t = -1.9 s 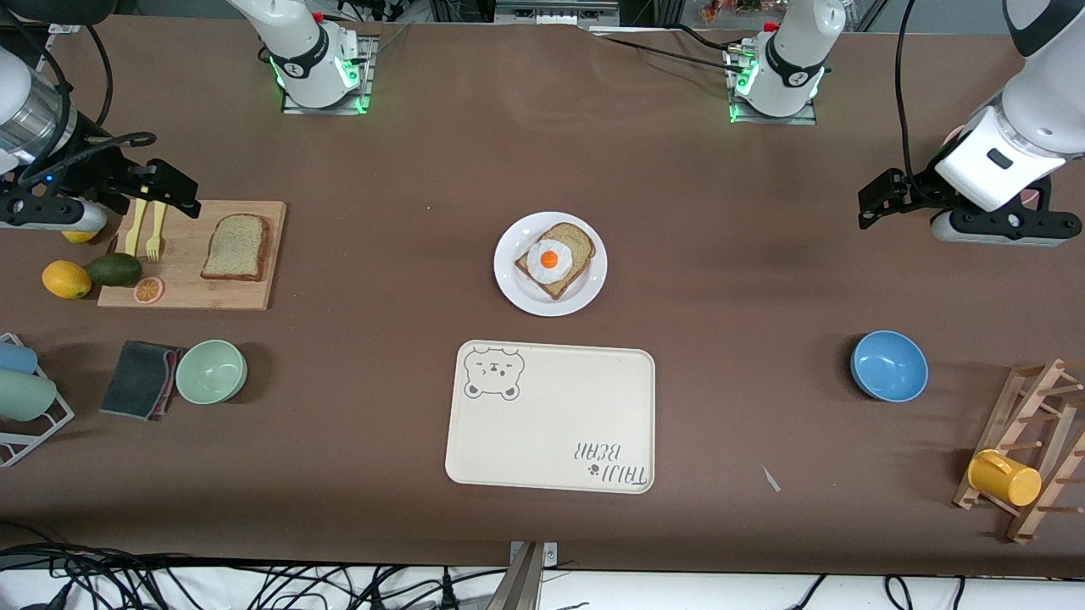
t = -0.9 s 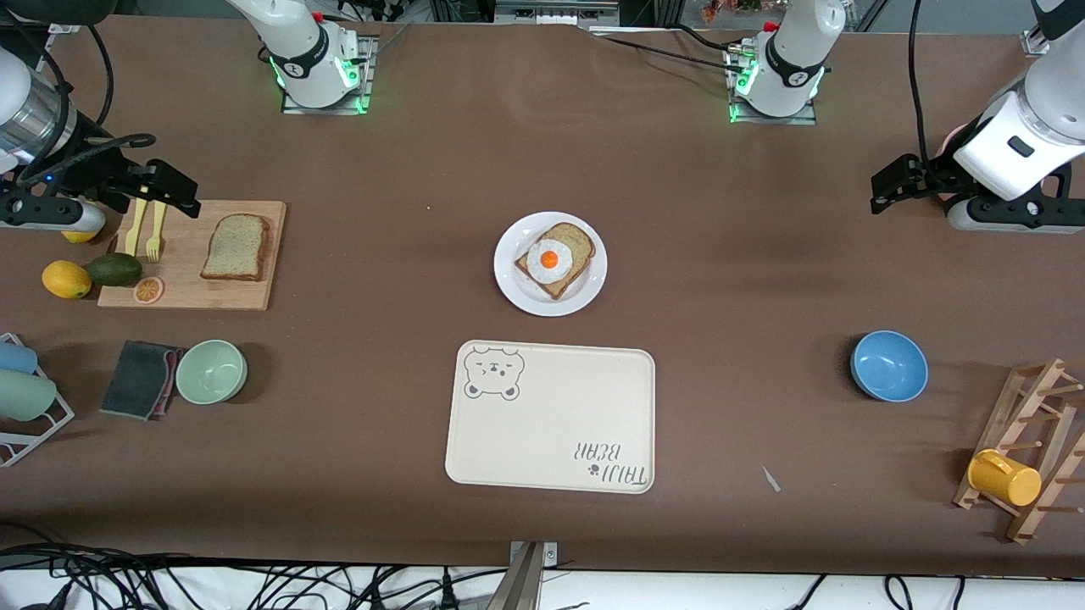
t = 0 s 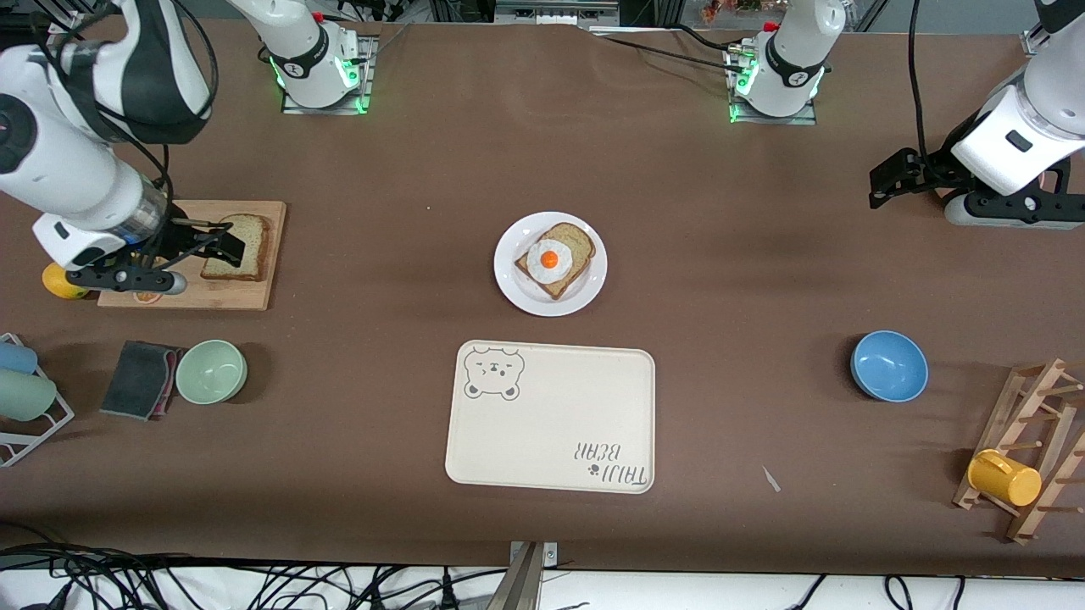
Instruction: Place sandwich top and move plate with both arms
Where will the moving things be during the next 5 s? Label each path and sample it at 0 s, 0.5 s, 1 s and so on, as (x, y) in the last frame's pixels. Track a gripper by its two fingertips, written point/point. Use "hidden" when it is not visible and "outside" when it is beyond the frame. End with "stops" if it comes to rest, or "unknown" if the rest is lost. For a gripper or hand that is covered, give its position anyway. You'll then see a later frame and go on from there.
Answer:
plain bread slice: (236, 247) (236, 247) (236, 247) (236, 247) (236, 247) (236, 247) (236, 247) (246, 242) hidden (451, 252) (522, 259)
robot's right gripper: (177, 256)/(234, 261) (181, 267)/(233, 273) (202, 263)/(248, 274) (218, 263)/(256, 272) (226, 258)/(260, 265) (239, 255)/(265, 261) (249, 254)/(262, 256) (267, 256)/(268, 256) (322, 260)/(323, 260) (464, 254)/(465, 254) (539, 257)/(540, 258)

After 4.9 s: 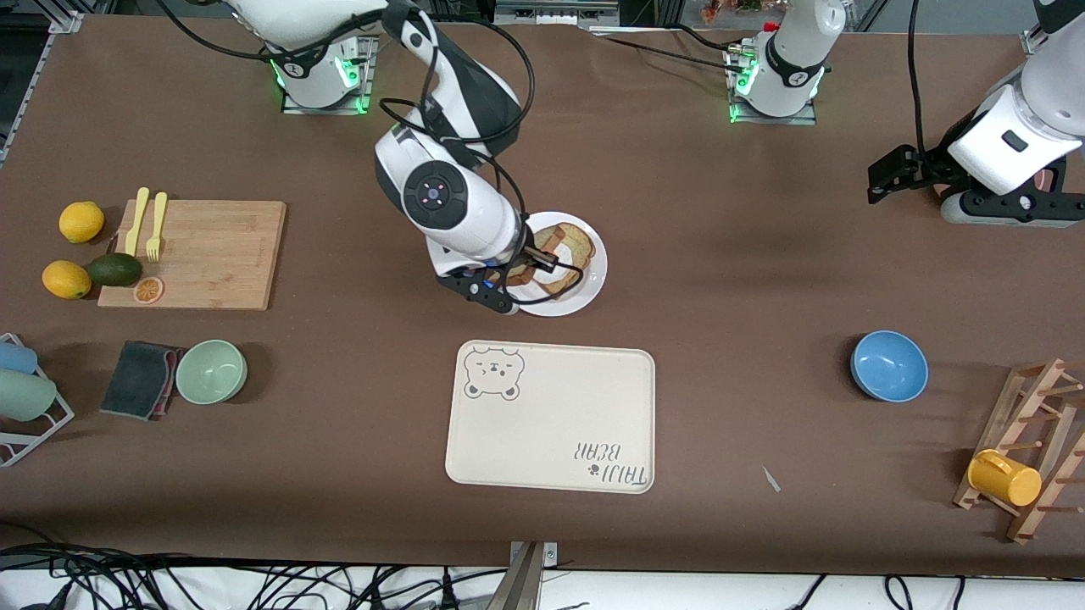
robot's left gripper: (872, 196)/(939, 200) (872, 196)/(939, 200) (872, 196)/(939, 200) (872, 196)/(938, 199) (872, 195)/(938, 199) (840, 190)/(901, 197) (753, 211)/(800, 221) (681, 259)/(721, 266) (627, 280)/(658, 289) (616, 281)/(638, 291) (600, 282)/(618, 296)
robot's right gripper: (534, 259)/(535, 260) (547, 246)/(548, 247) (540, 250)/(542, 251) (543, 270)/(556, 282) (498, 274)/(537, 303) (413, 287)/(459, 314) (259, 290)/(315, 308) (159, 285)/(222, 293) (151, 274)/(216, 281) (149, 277)/(211, 285) (144, 262)/(202, 270)

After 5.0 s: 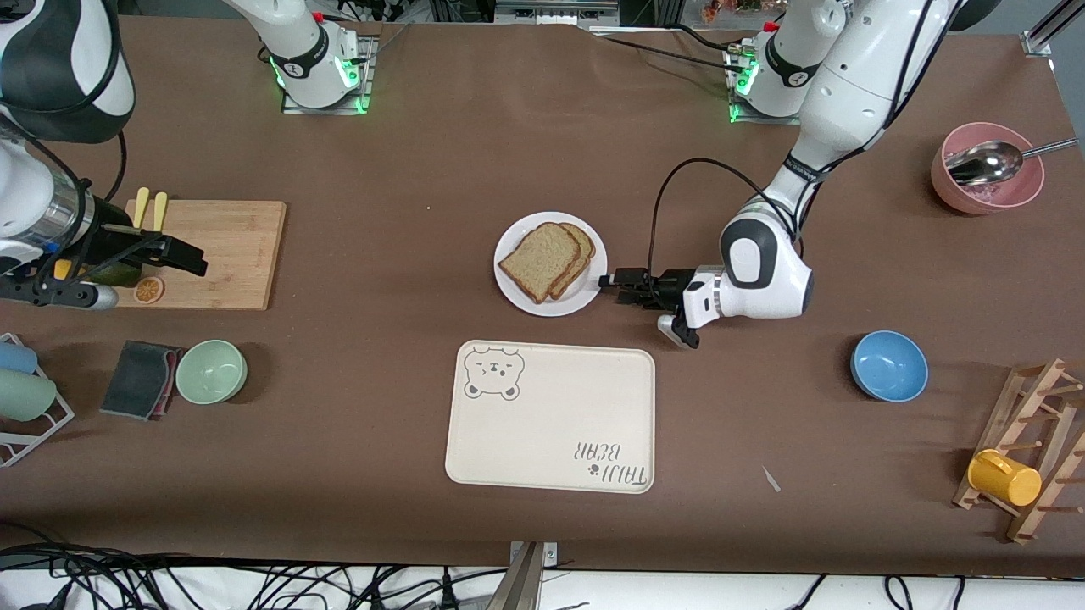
plain bread slice: (539, 261) (539, 260) (538, 260) (537, 260) (537, 275) (537, 289) (539, 307) (572, 372) (581, 394) (585, 406) (587, 410)
white round plate: (551, 264) (550, 264) (550, 263) (549, 263) (550, 277) (550, 290) (553, 307) (583, 369) (591, 391) (595, 402) (597, 407)
bread slice with fried egg: (556, 261) (555, 260) (555, 260) (554, 260) (554, 273) (554, 286) (556, 302) (586, 361) (594, 383) (597, 395) (598, 400)
robot's left gripper: (600, 282)/(618, 296) (584, 278)/(602, 293) (583, 278)/(594, 290) (586, 283)/(587, 285) (585, 283)/(586, 284) (593, 289)/(594, 291) (597, 320)/(598, 321) (632, 375)/(633, 376) (656, 415)/(656, 416) (644, 410)/(645, 410) (640, 410)/(649, 413)
robot's right gripper: (144, 262)/(202, 270) (132, 261)/(190, 267) (131, 250)/(188, 261) (136, 245)/(194, 254) (130, 248)/(187, 258) (127, 244)/(184, 253) (133, 240)/(192, 246) (126, 247)/(187, 251) (114, 257)/(176, 262) stops

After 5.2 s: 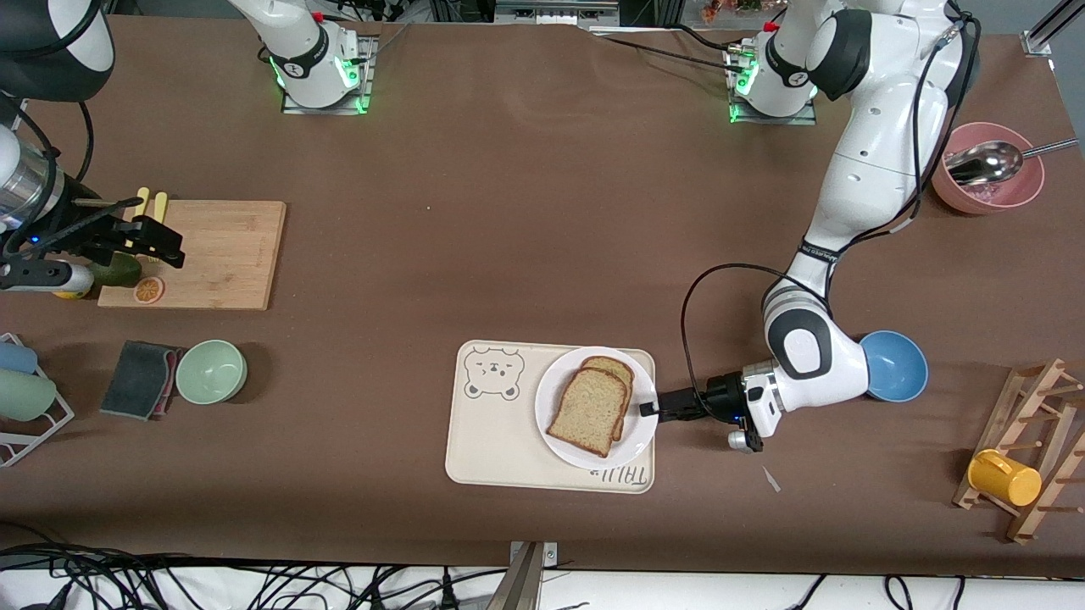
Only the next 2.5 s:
robot's left gripper: (642, 411)/(656, 417) (657, 409)/(680, 417) (684, 388)/(717, 400) (743, 341)/(793, 355) (840, 301)/(905, 310) (891, 227)/(959, 230)

